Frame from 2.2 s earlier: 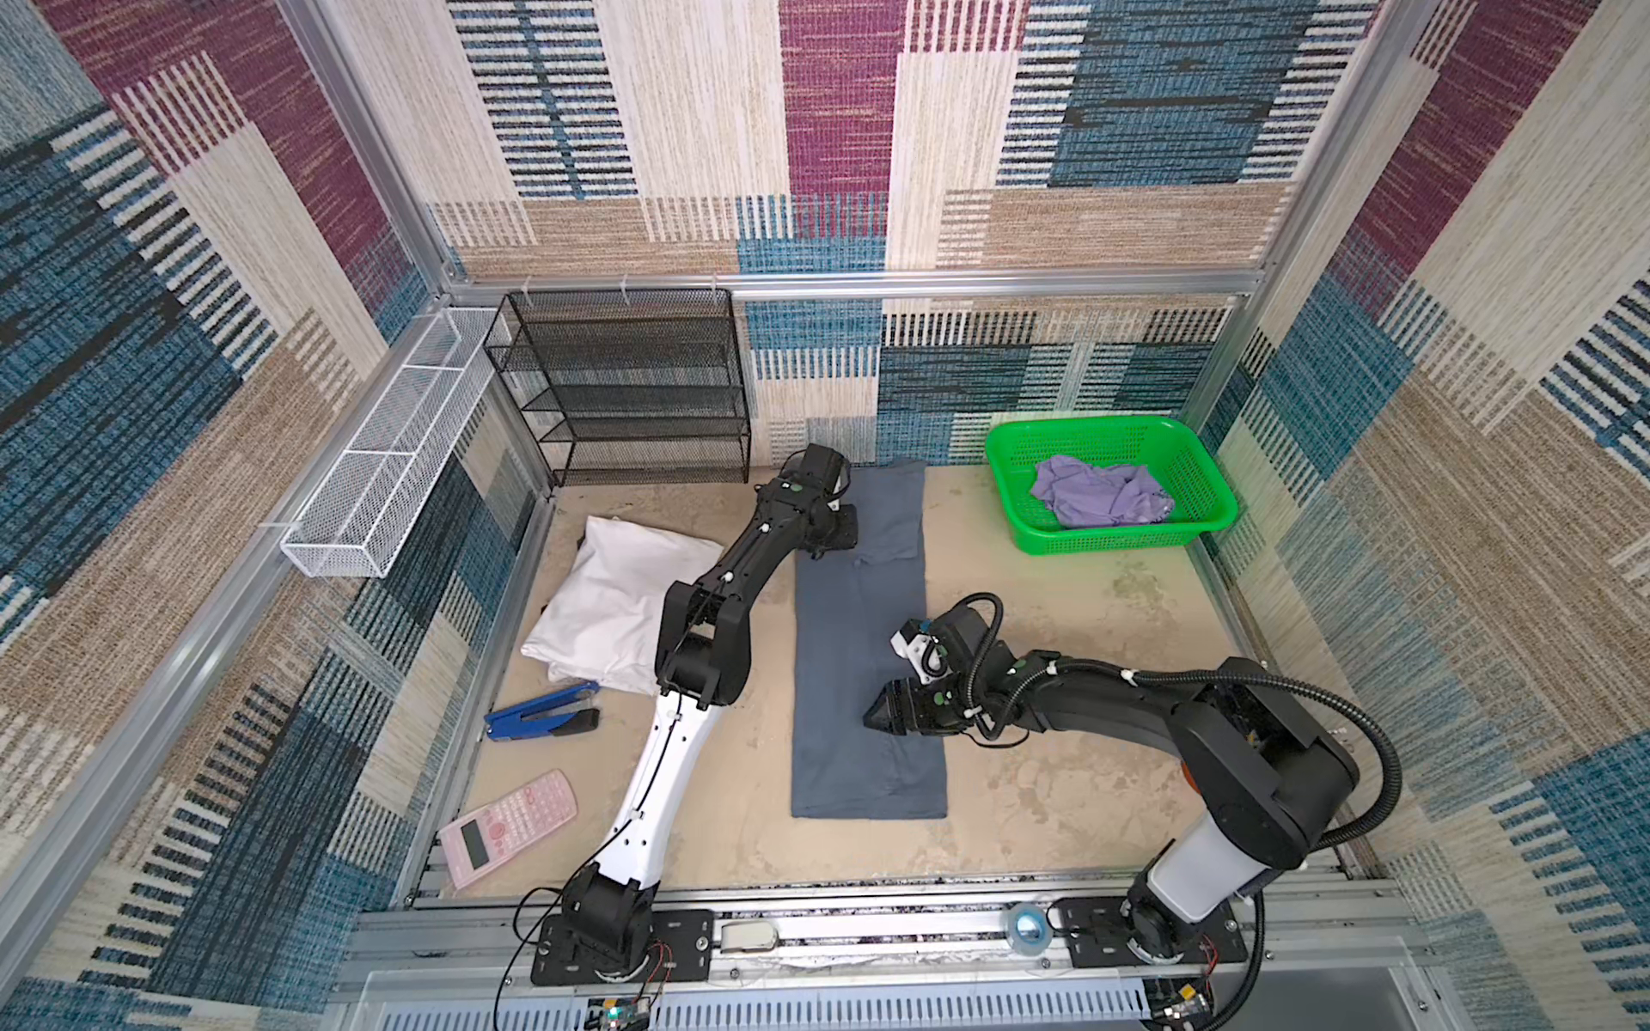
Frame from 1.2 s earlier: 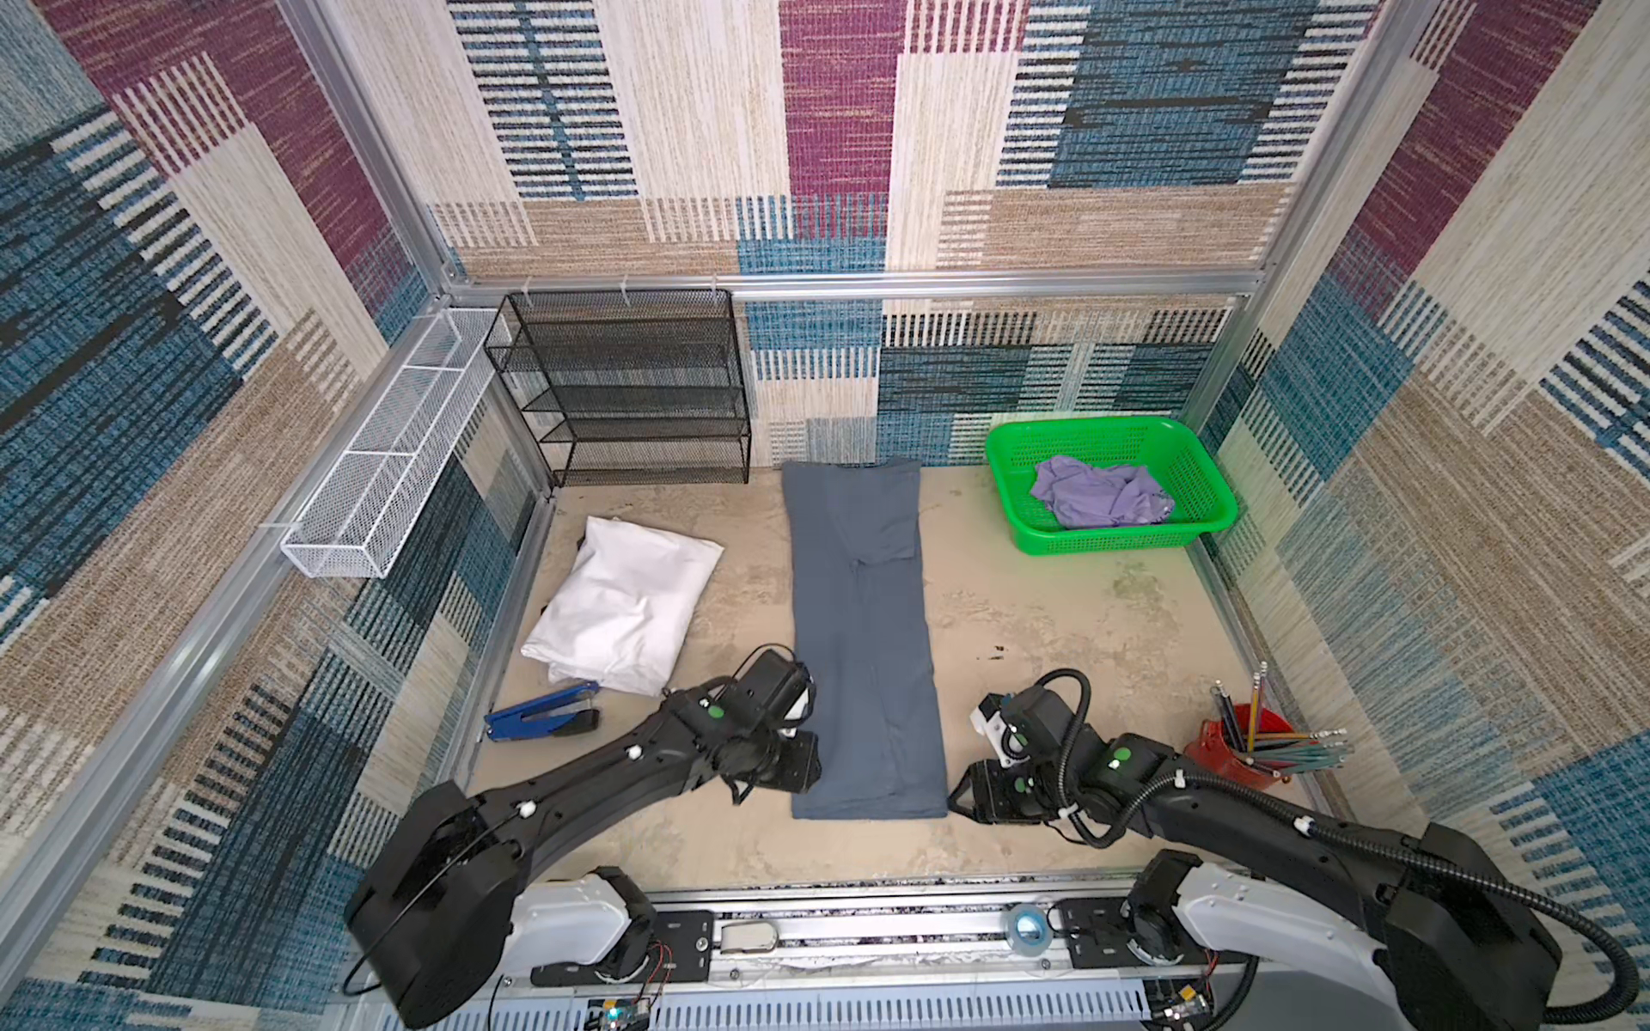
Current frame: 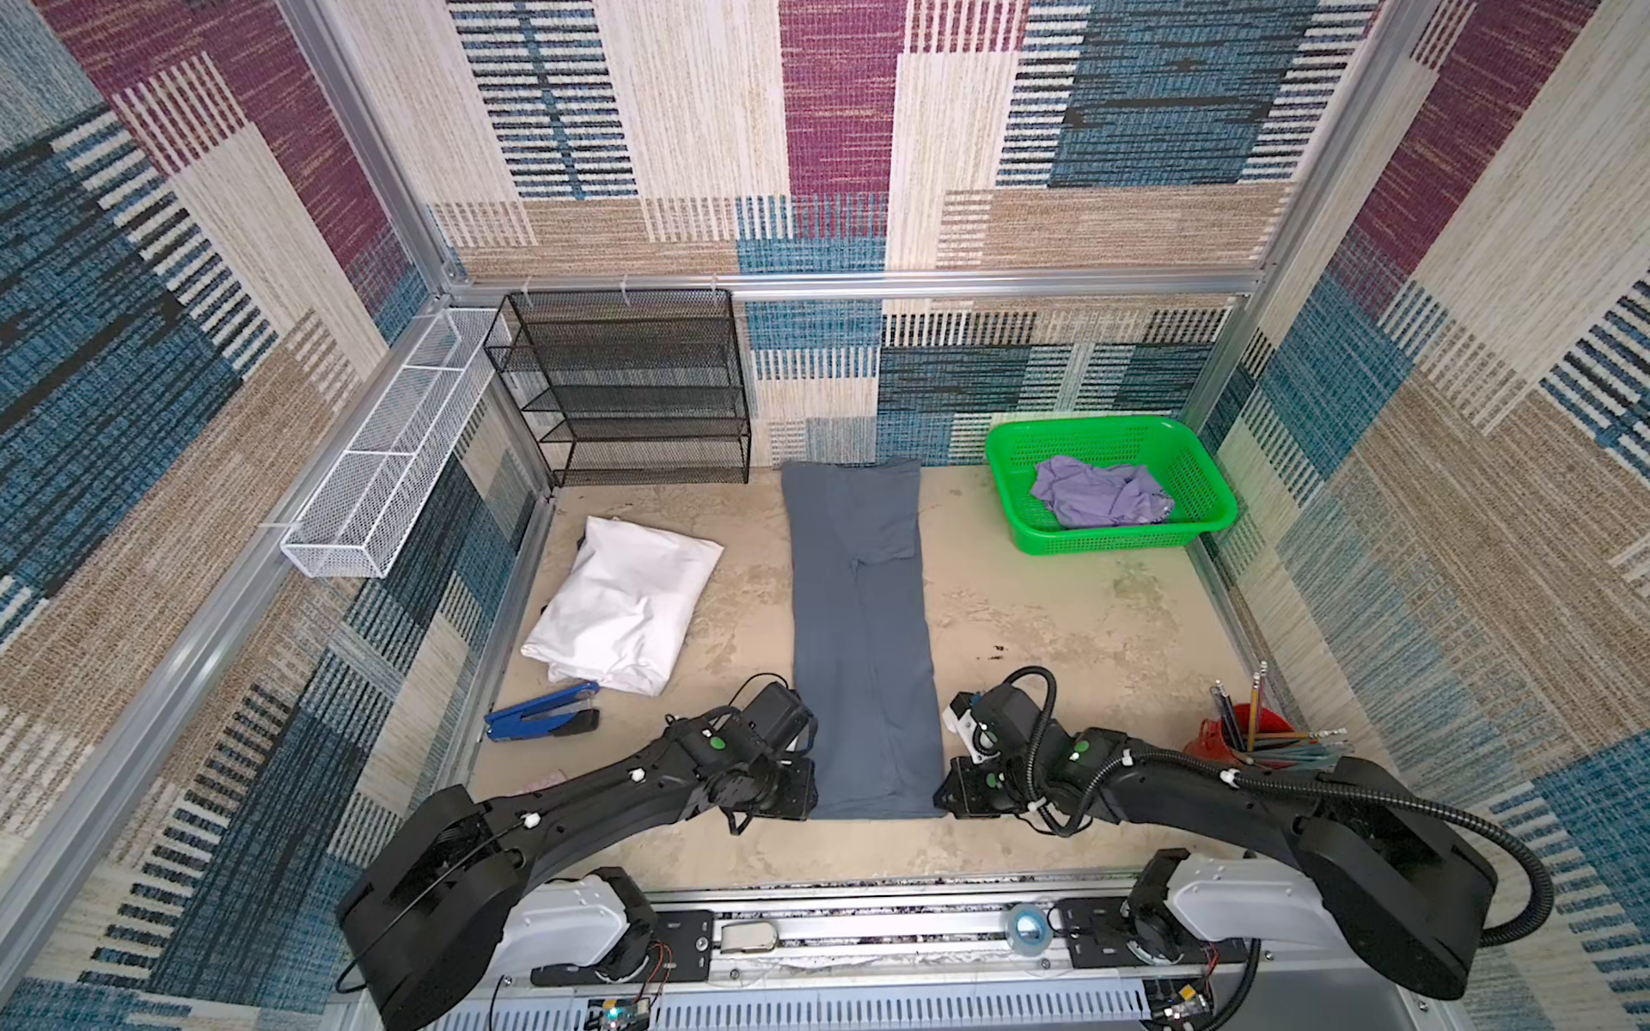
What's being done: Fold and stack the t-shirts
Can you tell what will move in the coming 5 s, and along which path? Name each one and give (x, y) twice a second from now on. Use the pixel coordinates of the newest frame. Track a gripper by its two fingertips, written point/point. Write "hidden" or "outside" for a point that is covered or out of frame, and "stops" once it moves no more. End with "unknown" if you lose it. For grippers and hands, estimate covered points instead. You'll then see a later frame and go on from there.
blue-grey t-shirt: (864, 639) (864, 639) (864, 639) (860, 645) (858, 647) (858, 640) (858, 610) (857, 585) stops
left gripper: (815, 802)/(809, 814) (820, 807)/(815, 817) (825, 809)/(820, 820) (812, 819)/(807, 829) (804, 817)/(800, 827) (804, 799)/(801, 807) (804, 722)/(803, 731) (807, 627)/(807, 636) (809, 588)/(809, 595) (809, 575)/(809, 583) (813, 571)/(812, 579)
right gripper: (936, 796)/(938, 807) (936, 796)/(938, 807) (936, 799)/(938, 807) (938, 803)/(940, 810) (939, 796)/(941, 804) (933, 771)/(936, 778) (938, 706)/(941, 714) (933, 625)/(935, 633) (920, 588)/(923, 595) (912, 575)/(914, 583) (905, 601)/(907, 608)

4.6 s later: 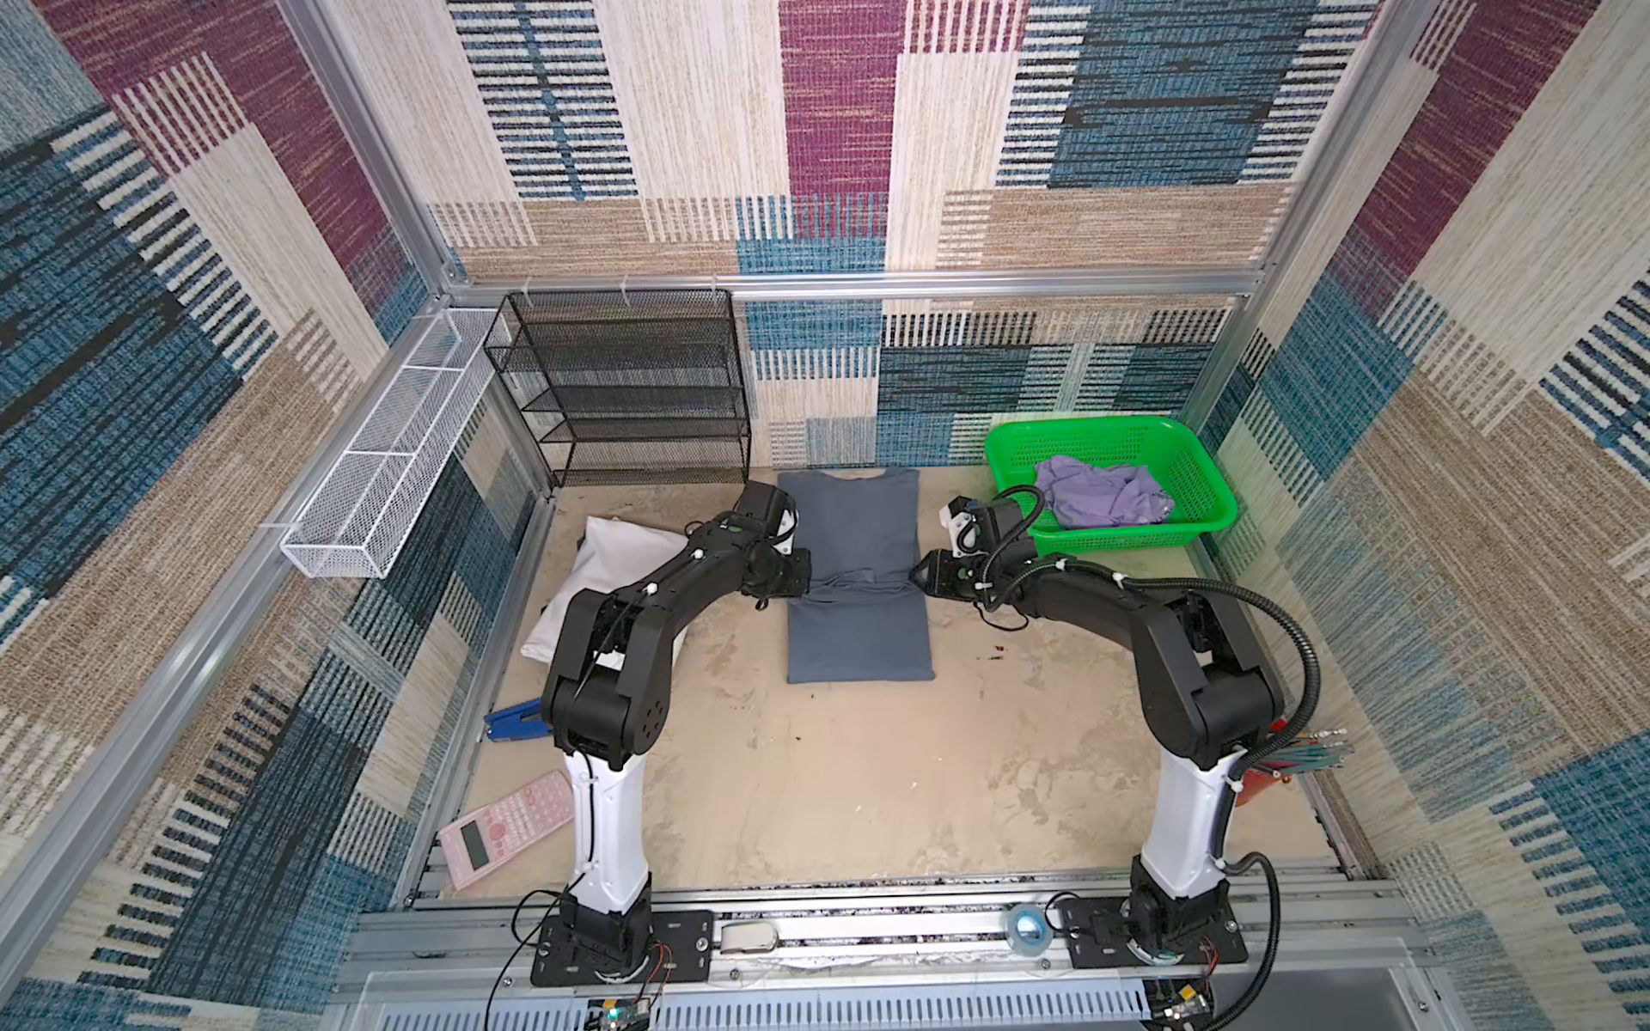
blue-grey t-shirt: (853, 575) (853, 575) (853, 575) (851, 595) (846, 644) stops
left gripper: (809, 572)/(809, 580) (813, 570)/(812, 579) (817, 568)/(815, 578) (815, 586)/(812, 597) (802, 634)/(799, 644) (822, 637)/(820, 647) (804, 641)/(803, 651) (786, 644)/(786, 655) (794, 652)/(792, 662) (798, 664)/(796, 675) (804, 683)/(802, 694)
right gripper: (910, 572)/(913, 580) (903, 608)/(906, 616) (896, 644)/(899, 651) (896, 686)/(899, 695) (905, 740)/(910, 750) (833, 644)/(838, 652) (843, 638)/(847, 646) (853, 631)/(856, 639) (873, 645)/(876, 654) (887, 650)/(891, 659) (902, 667)/(907, 676)

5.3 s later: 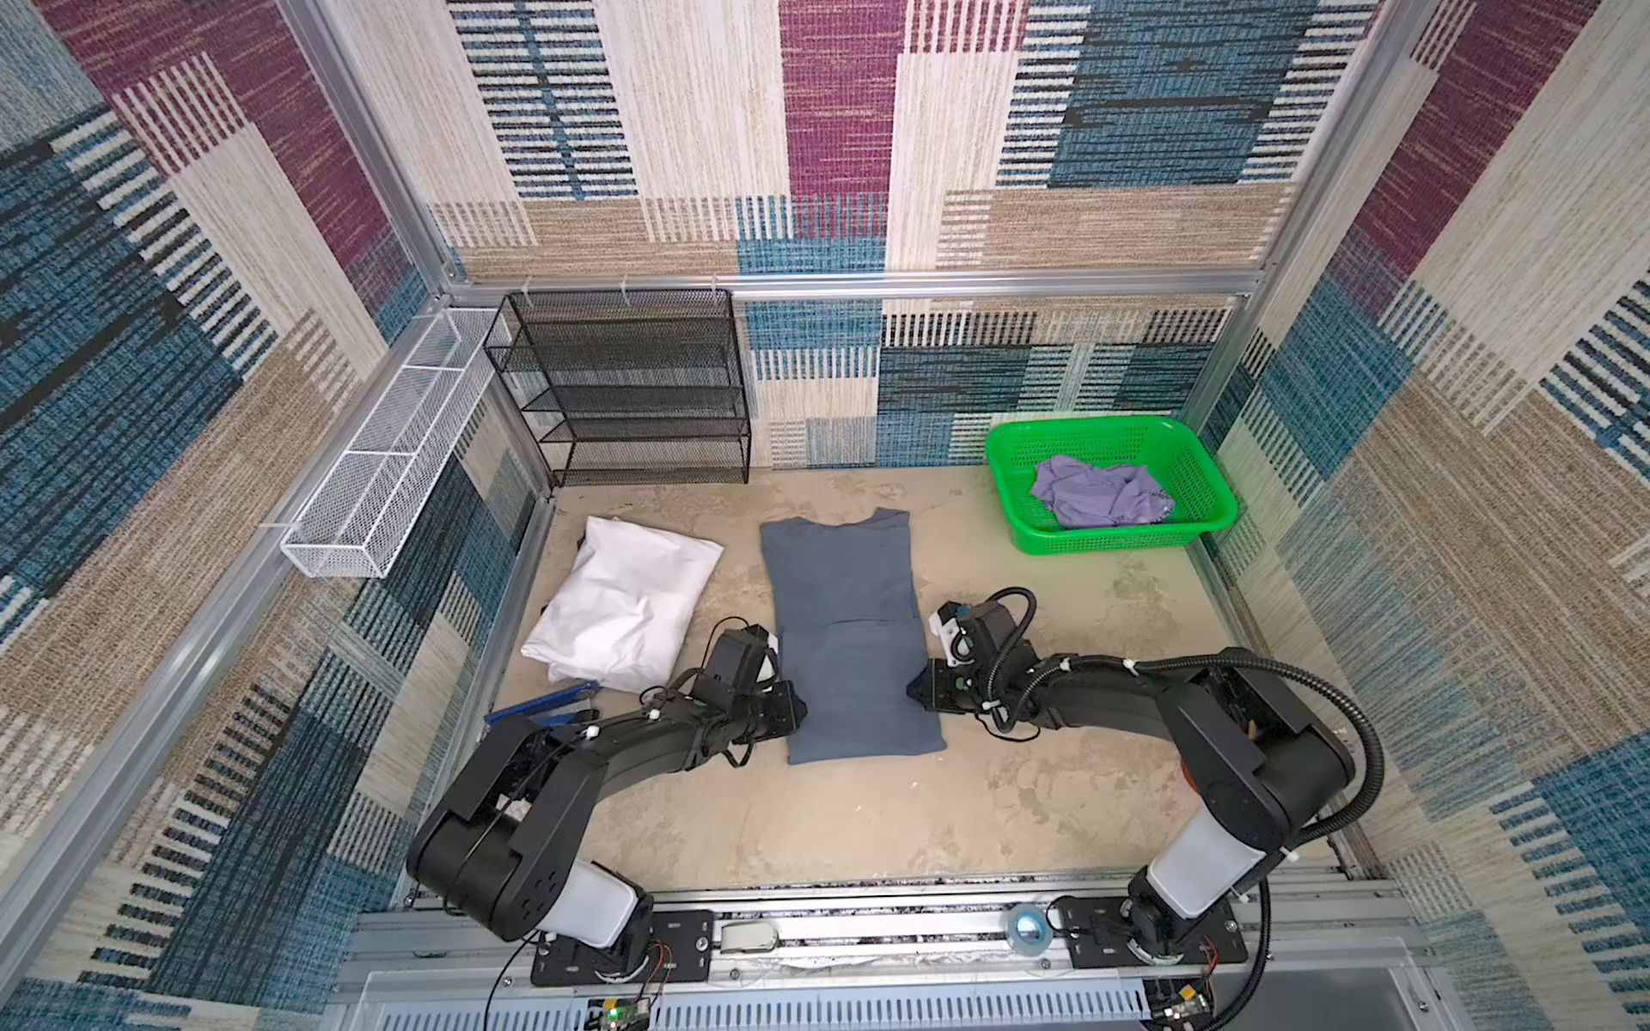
left gripper: (804, 706)/(802, 719) (812, 735)/(810, 748) (816, 753)/(814, 766) (812, 756)/(809, 766) (809, 758)/(807, 768) (807, 758)/(804, 768) (807, 758)/(804, 768) (804, 760)/(802, 771) stops
right gripper: (905, 686)/(910, 696) (902, 719)/(907, 728) (897, 733)/(902, 741) (869, 713)/(872, 721) (830, 747)/(835, 755) (866, 742)/(871, 750) (907, 747)/(913, 755) (931, 750)/(933, 758) stops

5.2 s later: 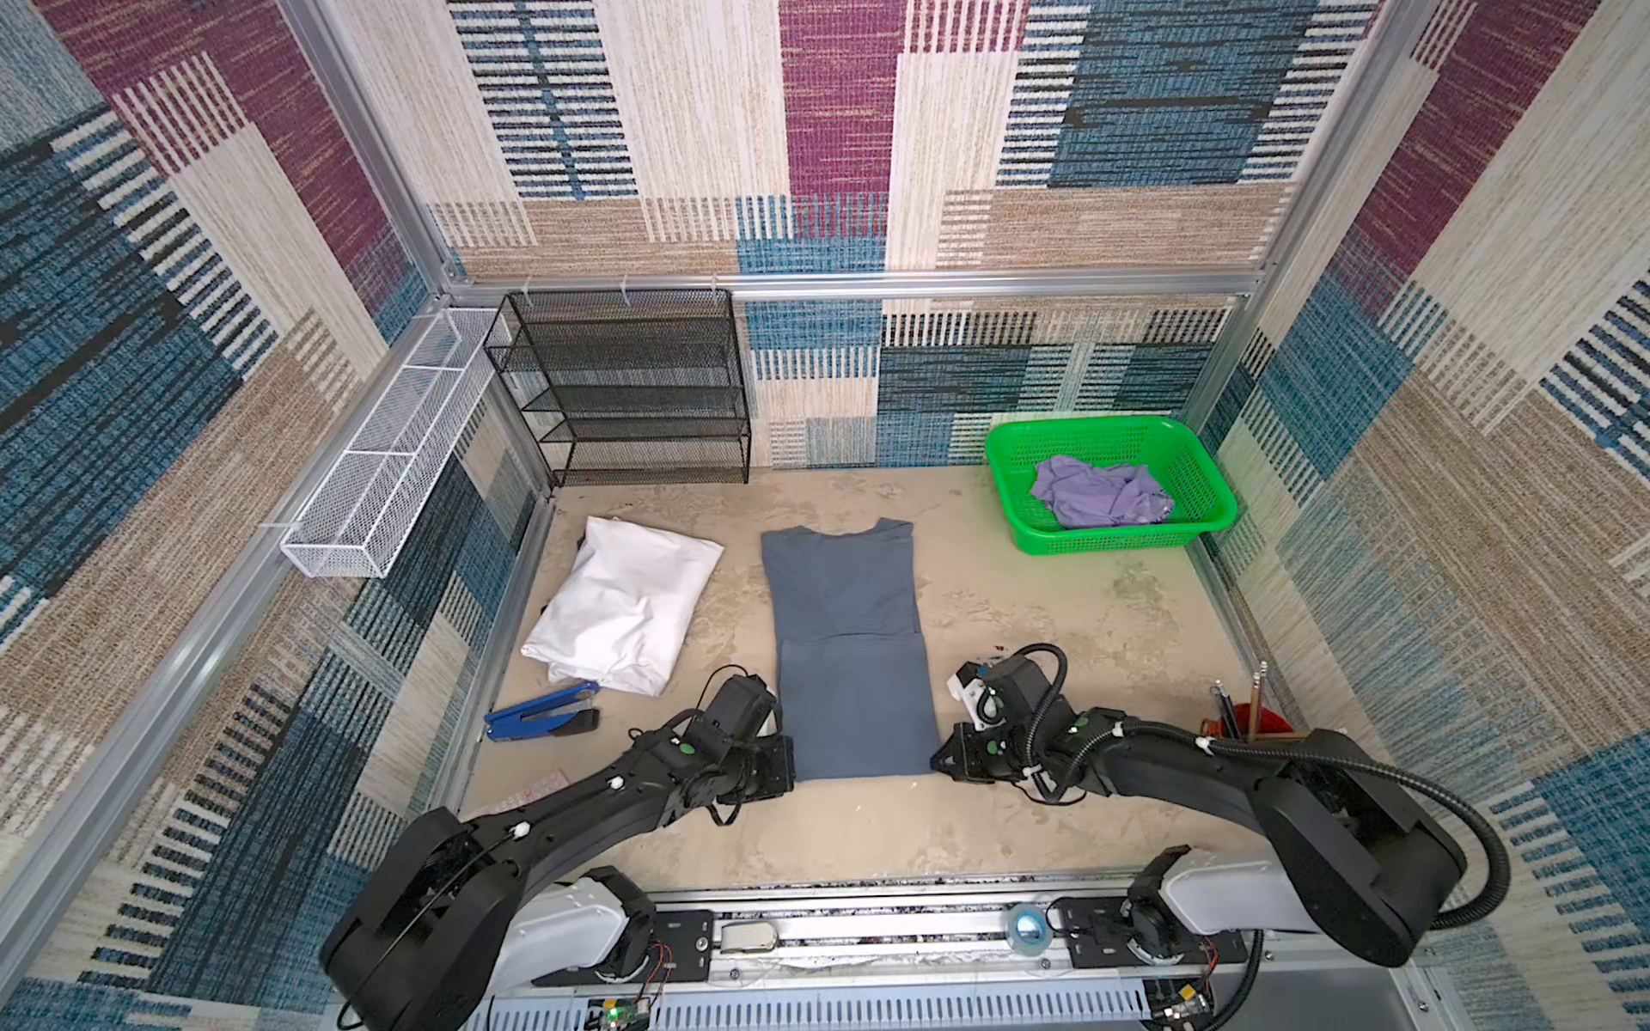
blue-grey t-shirt: (848, 652) (845, 663) (843, 655) (843, 644) (841, 629) stops
left gripper: (794, 773)/(792, 781) (785, 773)/(783, 780) (780, 710)/(778, 718) (774, 622)/(774, 629) (779, 572)/(776, 580) (792, 544)/(786, 557) (803, 563)/(798, 573) (809, 568)/(804, 578) (809, 580)/(803, 592) (807, 598)/(799, 616) (813, 625)/(804, 642)
right gripper: (931, 760)/(933, 768) (936, 739)/(938, 746) (932, 679)/(935, 687) (916, 613)/(918, 620) (905, 570)/(907, 577) (884, 544)/(887, 554) (870, 555)/(875, 562) (865, 557)/(870, 565) (867, 559)/(871, 567) (869, 570)/(871, 580) (875, 606)/(879, 615)

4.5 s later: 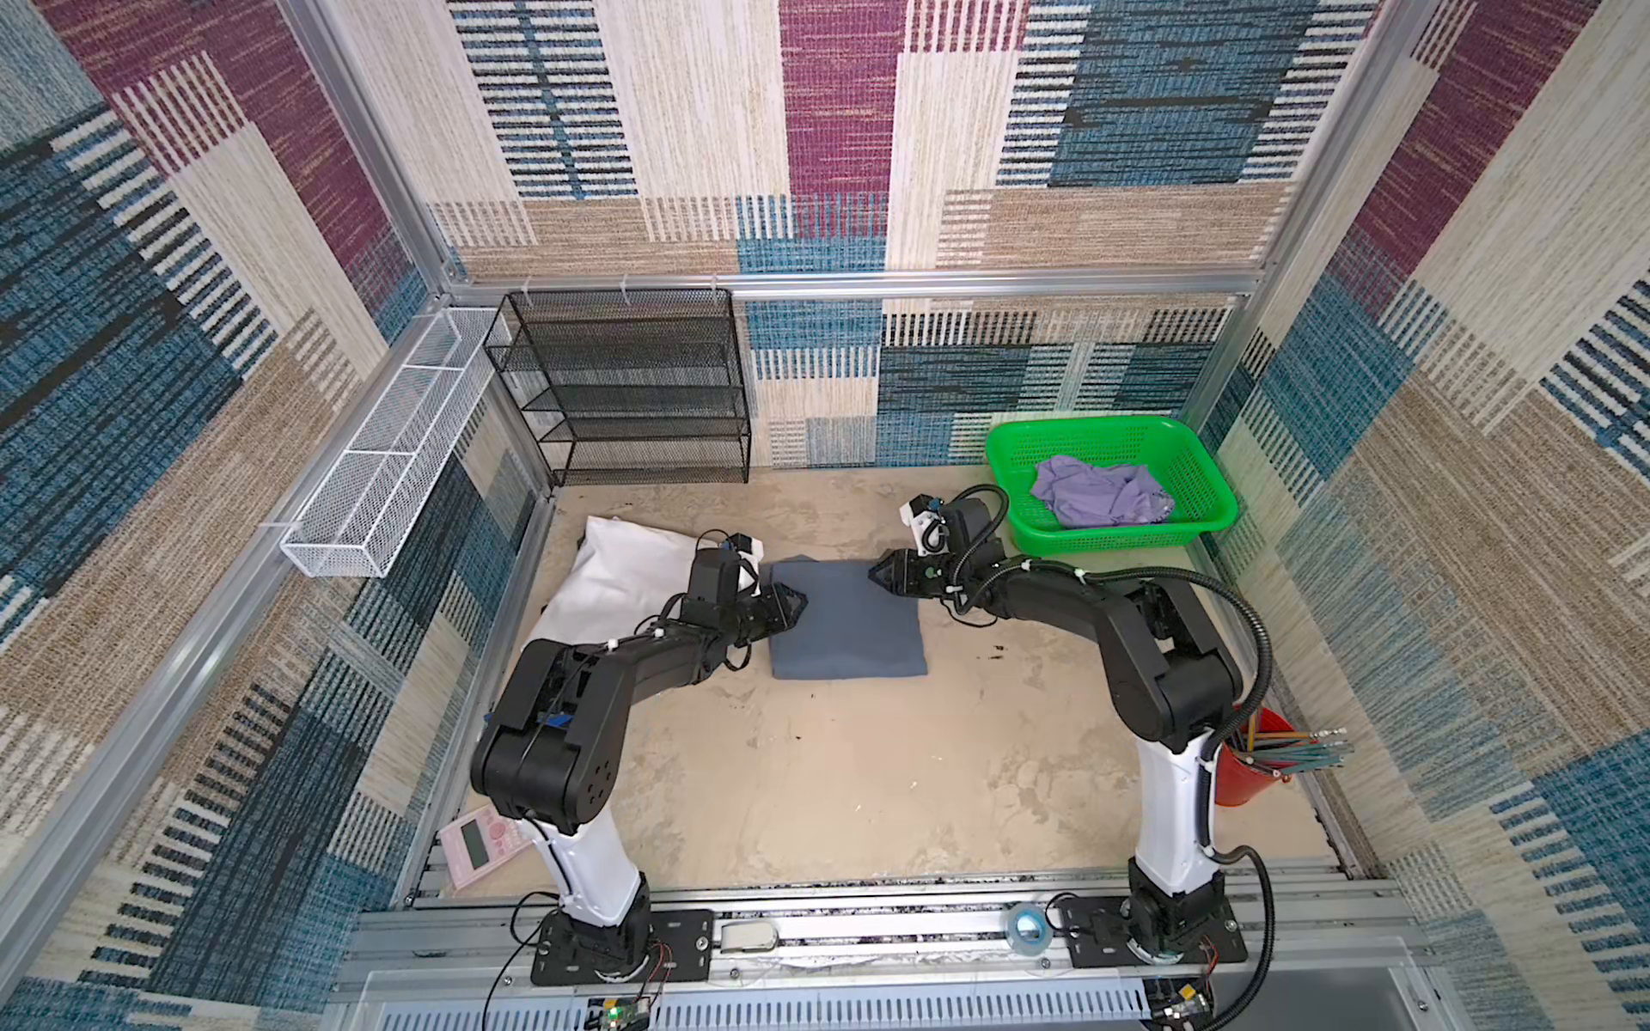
blue-grey t-shirt: (846, 619) (846, 620) (846, 621) (846, 621) (846, 621) (846, 624) (848, 626) (848, 626) (840, 619) (819, 601) (788, 572)
left gripper: (807, 598)/(799, 616) (813, 625)/(804, 642) (820, 652)/(809, 668) (864, 670)/(856, 683) (835, 655)/(828, 668) (789, 608)/(784, 619) (789, 613)/(784, 623) (787, 615)/(782, 625) (782, 600)/(777, 610) (772, 558)/(767, 570) (754, 514)/(749, 527)
right gripper: (869, 570)/(871, 580) (875, 606)/(879, 615) (882, 642)/(887, 650) (890, 657)/(895, 668) (897, 650)/(902, 660) (871, 570)/(876, 580) (869, 563)/(872, 573) (867, 560)/(871, 571) (864, 569)/(869, 579) (859, 592)/(864, 602) (855, 608)/(860, 618)

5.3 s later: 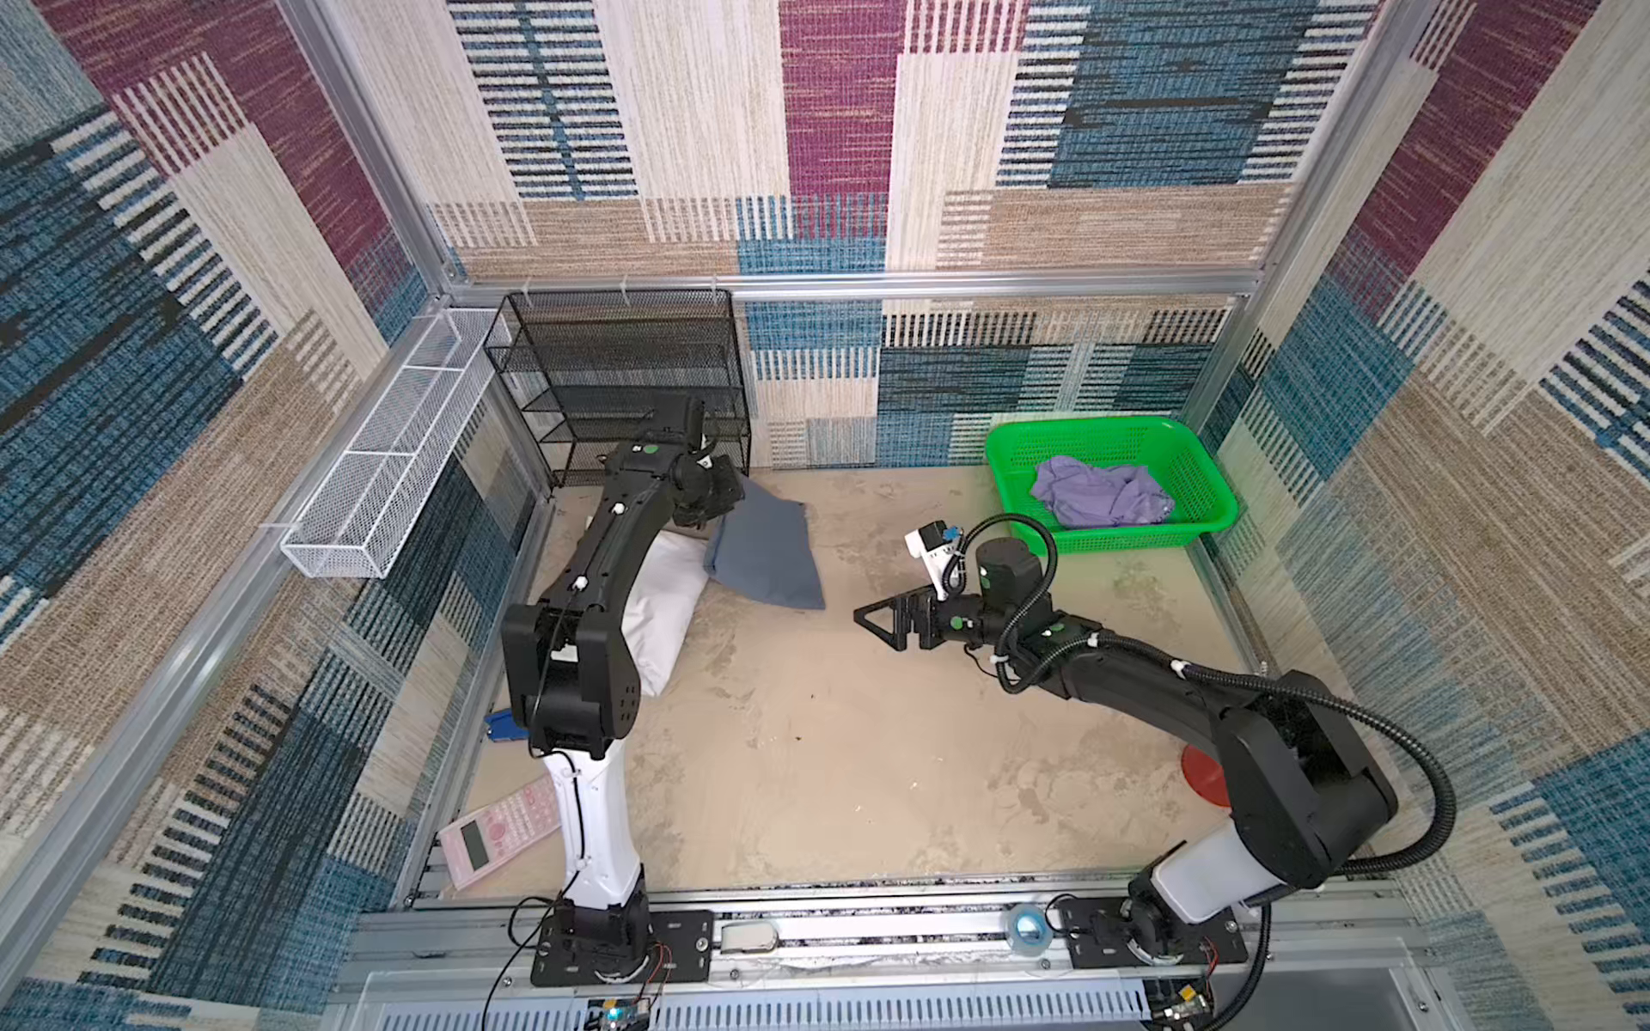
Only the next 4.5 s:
blue-grey t-shirt: (760, 544) (704, 534) (668, 523) (652, 534) (650, 561) (651, 588) stops
left gripper: (737, 485)/(732, 497) (678, 477)/(670, 490) (639, 461)/(632, 474) (609, 490)/(601, 503) (607, 549)/(599, 560) (611, 614)/(603, 624) (618, 646)/(609, 658) (688, 633)/(677, 647) (755, 600)/(743, 614) (775, 581)/(762, 594)
right gripper: (853, 611)/(858, 621) (848, 608)/(853, 619) (848, 608)/(853, 619) (846, 613)/(851, 624) (840, 621)/(843, 629) stops

